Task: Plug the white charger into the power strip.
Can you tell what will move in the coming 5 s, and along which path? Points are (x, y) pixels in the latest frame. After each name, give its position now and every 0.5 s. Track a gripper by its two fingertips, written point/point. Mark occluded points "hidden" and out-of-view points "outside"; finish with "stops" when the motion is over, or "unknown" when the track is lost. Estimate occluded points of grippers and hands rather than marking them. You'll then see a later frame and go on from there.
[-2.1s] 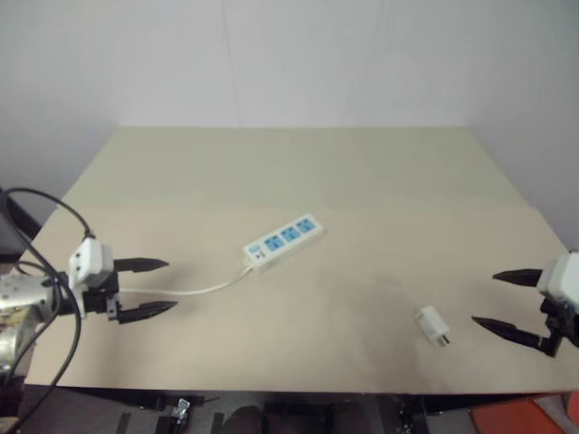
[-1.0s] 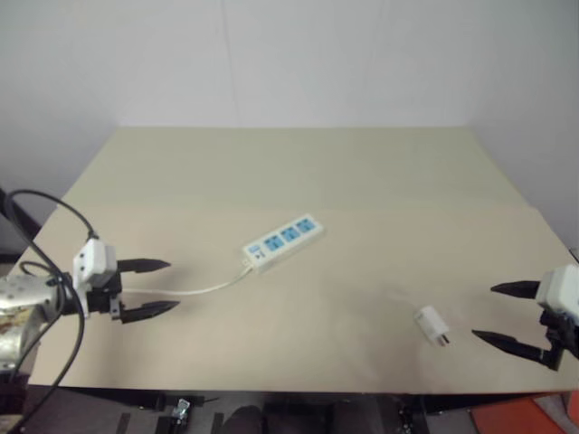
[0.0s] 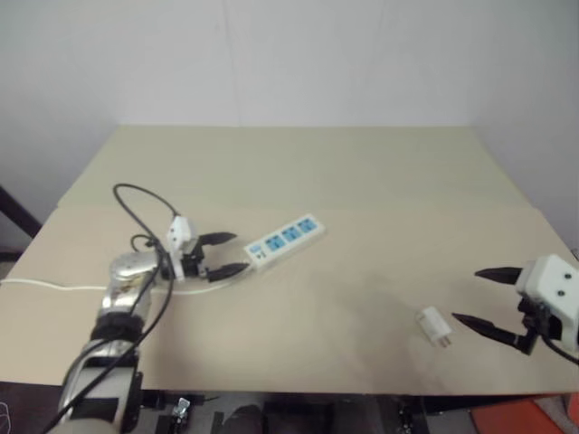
white power strip with blue sockets: (284, 243) (287, 242) (289, 243) (287, 243) (289, 245) (291, 262) (292, 283) (293, 299) stops
white charger: (433, 325) (433, 325) (433, 325) (433, 325) (433, 325) (433, 325) (433, 325) (433, 325) (436, 325) (438, 324) (416, 296)
left gripper: (237, 235)/(251, 264) (257, 231)/(272, 257) (262, 237)/(277, 263) (259, 240)/(275, 266) (257, 242)/(273, 264) (256, 255)/(268, 281) (257, 269)/(263, 300) (257, 281)/(259, 316) stops
right gripper: (474, 273)/(451, 314) (465, 276)/(438, 314) (460, 269)/(432, 307) (460, 272)/(432, 307) (460, 271)/(431, 307) (453, 276)/(425, 308) (442, 288)/(414, 313) (433, 301)/(406, 322) (430, 305)/(410, 320) (427, 308)/(414, 318) (404, 283)/(394, 291)

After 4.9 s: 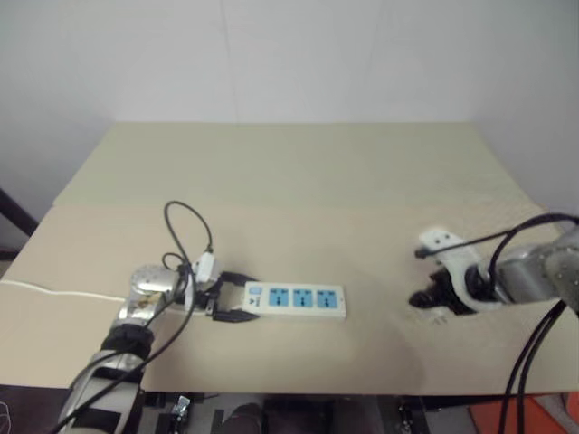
white charger: (432, 307) (352, 253) (303, 251) (281, 267) (274, 271) (277, 271) (279, 271) (286, 271) (284, 276) (280, 278) (279, 278)
right gripper: (417, 295)/(408, 302) (351, 237)/(337, 247) (303, 234)/(291, 247) (279, 250)/(269, 265) (271, 254)/(262, 269) (274, 255)/(266, 269) (277, 255)/(269, 270) (283, 256)/(275, 270) (282, 260)/(274, 276) (277, 263)/(270, 278) (276, 263)/(269, 278)

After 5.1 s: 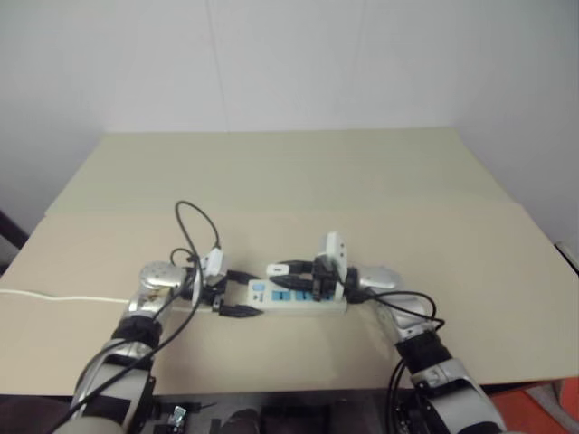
right gripper: (276, 263)/(269, 278) (281, 264)/(271, 281) (282, 262)/(271, 283) (280, 258)/(270, 283) (279, 254)/(270, 283) (281, 262)/(274, 275) (278, 264)/(273, 280) (275, 265)/(270, 281) (274, 266)/(269, 282) (273, 265)/(268, 286) (278, 263)/(271, 296)

